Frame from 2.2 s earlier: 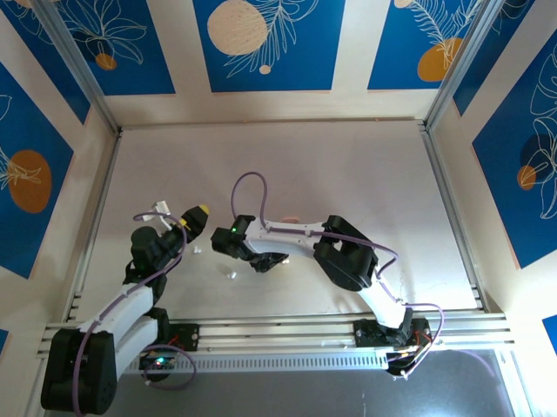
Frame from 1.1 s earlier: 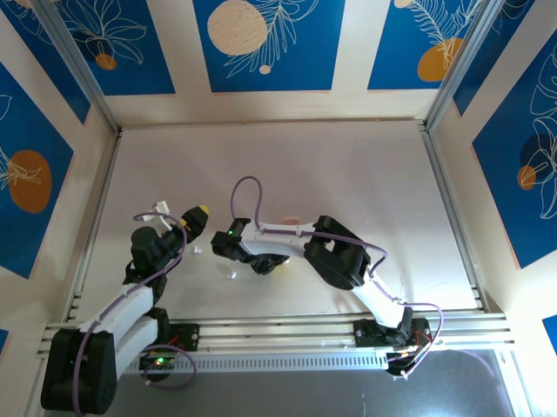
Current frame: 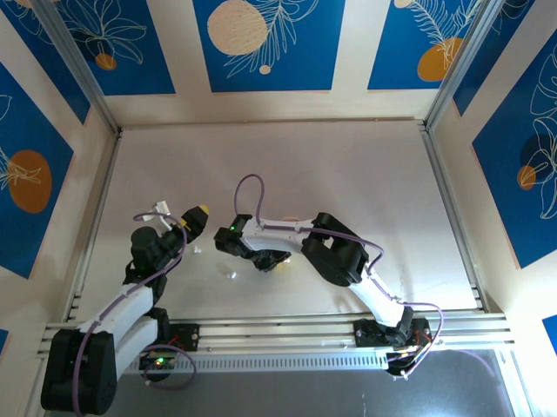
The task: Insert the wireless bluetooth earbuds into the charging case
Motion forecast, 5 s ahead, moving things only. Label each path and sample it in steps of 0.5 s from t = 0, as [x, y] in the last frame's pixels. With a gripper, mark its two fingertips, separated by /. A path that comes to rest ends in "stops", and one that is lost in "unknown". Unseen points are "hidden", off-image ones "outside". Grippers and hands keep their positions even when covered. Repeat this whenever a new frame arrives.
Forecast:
robot's left gripper: [192, 217]/[204, 207] [192, 217]/[205, 207] [200, 214]/[213, 209] [241, 219]/[256, 227] [255, 224]/[271, 242] [233, 213]/[255, 225] [217, 215]/[238, 216] [213, 211]/[234, 213] stops
robot's right gripper: [282, 258]/[287, 254] [283, 257]/[286, 255] [287, 246]/[291, 244] [315, 242]/[319, 242] [312, 240]/[315, 241] [299, 230]/[302, 231] [289, 227]/[292, 228] [284, 223]/[287, 224] stops

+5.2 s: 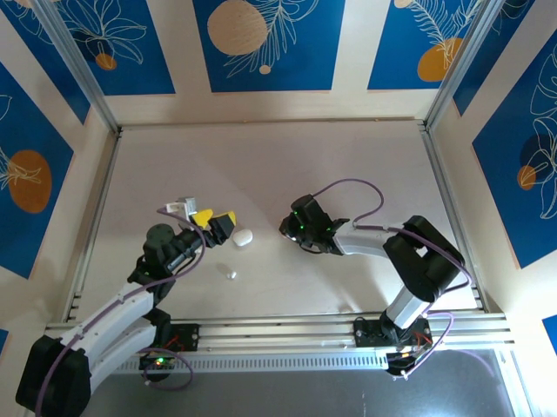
robot's left gripper: [212, 211]/[231, 212] [211, 210]/[231, 212] [211, 210]/[230, 212] [210, 210]/[230, 212] [215, 211]/[233, 214] [243, 220]/[261, 236] [254, 224]/[274, 236] [261, 222]/[273, 224] [269, 200]/[275, 201] [278, 202]/[280, 202] [278, 206]/[280, 206]
robot's right gripper: [284, 226]/[287, 228] [283, 227]/[287, 229] [282, 226]/[287, 229] [283, 223]/[289, 227] [287, 215]/[294, 218] [310, 226]/[319, 229] [318, 237]/[326, 240] [306, 236]/[307, 237] [299, 241]/[299, 242] [295, 242]/[295, 242] [294, 238]/[294, 238]

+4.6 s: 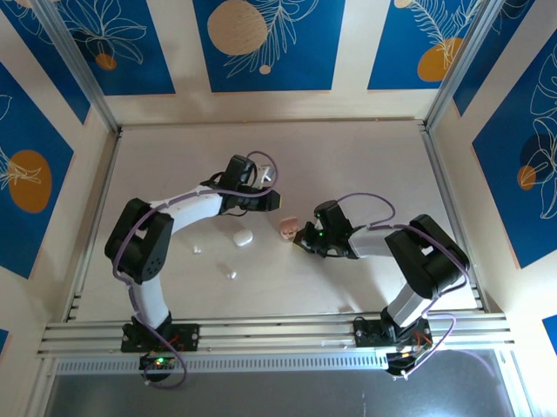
robot's left gripper: [278, 203]/[280, 203] [278, 207]/[280, 207] [280, 210]/[281, 210] [285, 215]/[286, 215] [285, 220]/[287, 220] [257, 201]/[272, 206] [219, 218]/[243, 231] [217, 219]/[242, 231] [218, 219]/[243, 229] stops
robot's right gripper: [295, 241]/[295, 241] [294, 237]/[294, 237] [298, 231]/[299, 231] [298, 231]/[298, 231] [303, 231]/[303, 231] [304, 223]/[307, 224] [300, 233]/[319, 233] [290, 247]/[318, 244] [278, 242]/[306, 238] [274, 228]/[301, 222] [275, 222]/[298, 213]

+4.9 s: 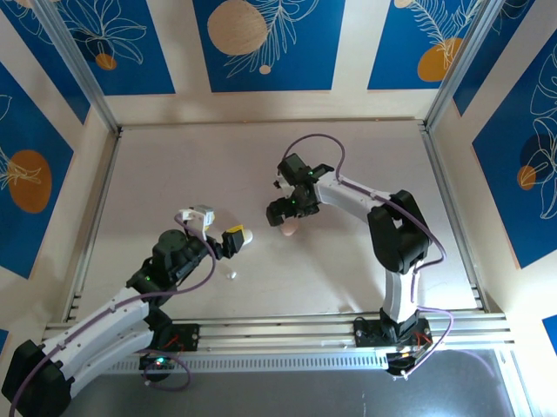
pink charging case: [290, 227] [290, 227] [290, 227] [293, 226] [300, 224] [319, 215] [323, 213] [323, 213] hidden hidden hidden
robot's left gripper: [215, 216]/[241, 226] [215, 216]/[241, 226] [215, 216]/[241, 226] [215, 216]/[241, 226] [215, 216]/[241, 226] [215, 216]/[242, 226] [216, 216]/[242, 226] [211, 214]/[237, 224] [186, 214]/[214, 222] [197, 220]/[226, 227] [205, 222]/[233, 227]
robot's right gripper: [275, 222]/[299, 213] [280, 231]/[299, 220] [280, 231]/[298, 221] [281, 231]/[298, 222] [294, 228]/[309, 222] [317, 212]/[332, 212] [313, 214]/[332, 214] [312, 206]/[338, 207] [299, 220]/[330, 215] [284, 225]/[313, 219] [259, 219]/[284, 214]

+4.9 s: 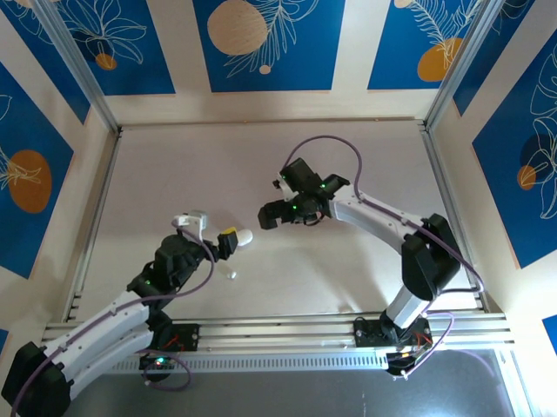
robot's left gripper: [205, 222]/[233, 229] [201, 223]/[227, 222] [199, 220]/[223, 216] [196, 218]/[219, 214] [189, 216]/[212, 214] [188, 217]/[212, 214] [187, 217]/[211, 215] [186, 217]/[209, 215] [186, 218]/[209, 215] [187, 220]/[210, 216] [186, 224]/[205, 214]
robot's right gripper: [266, 222]/[293, 216] [250, 214]/[273, 211] [240, 206]/[258, 207] [229, 216]/[247, 218] [228, 228]/[245, 230] [236, 245]/[254, 245] [234, 232]/[254, 230] [230, 237]/[248, 235] [232, 246]/[251, 242] [239, 238]/[262, 228] [241, 235]/[261, 223]

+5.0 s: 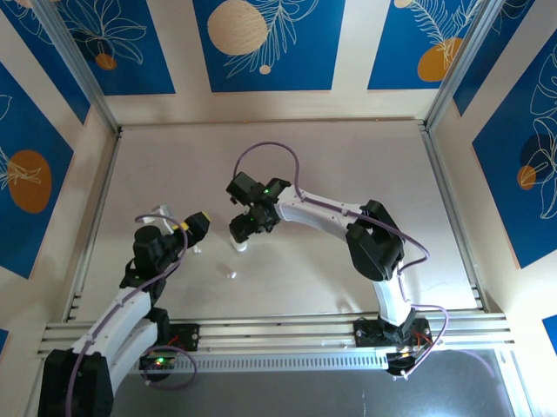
white charging case: [239, 242] [239, 242] [238, 242] [239, 242] [240, 242] [240, 242] [241, 242] [250, 239] [265, 230] [265, 224] [265, 222]
robot's left gripper: [185, 224]/[204, 214] [180, 225]/[196, 212] [181, 225]/[196, 212] [181, 225]/[196, 212] [181, 225]/[196, 212] [181, 225]/[196, 212] [181, 225]/[196, 212] [190, 223]/[204, 212] [228, 222]/[240, 217] [246, 220]/[254, 218] [248, 220]/[254, 219]
robot's right gripper: [241, 235]/[261, 223] [236, 235]/[253, 224] [232, 242]/[249, 231] [233, 244]/[247, 234] [233, 244]/[248, 234] [235, 245]/[248, 236] [236, 244]/[246, 238] [245, 237]/[256, 233] [261, 225]/[271, 225] [256, 219]/[266, 221] [260, 212]/[269, 216]

